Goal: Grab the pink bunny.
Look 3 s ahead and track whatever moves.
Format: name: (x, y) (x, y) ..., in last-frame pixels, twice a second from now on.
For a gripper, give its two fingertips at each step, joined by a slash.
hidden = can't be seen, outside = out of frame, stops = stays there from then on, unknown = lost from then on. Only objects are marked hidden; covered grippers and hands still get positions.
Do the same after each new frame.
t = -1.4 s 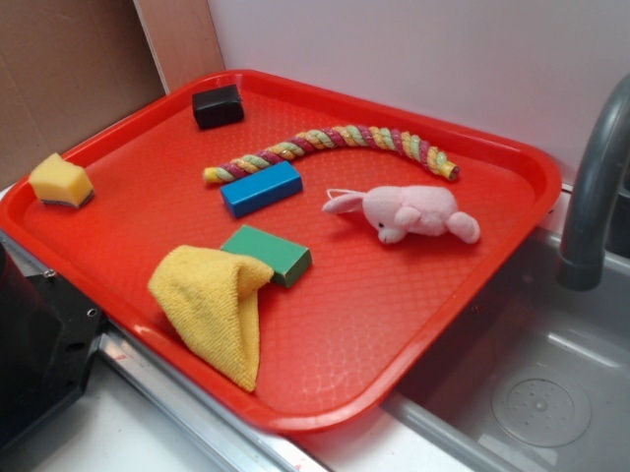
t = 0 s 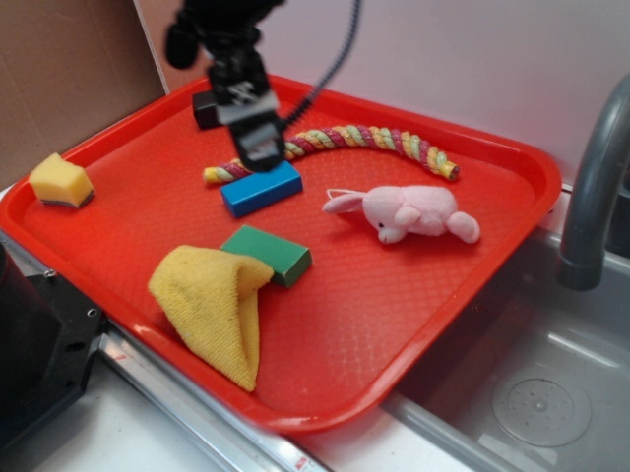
pink plush bunny: (407, 212) (407, 212) (404, 210) (387, 209) (390, 212) (394, 217) (398, 222)
robot's right gripper: (255, 113)/(269, 164) (383, 149)/(393, 206) (436, 160)/(435, 208) (381, 127)/(379, 176) (373, 116)/(369, 169) (372, 200)/(362, 253) (365, 241)/(357, 278)

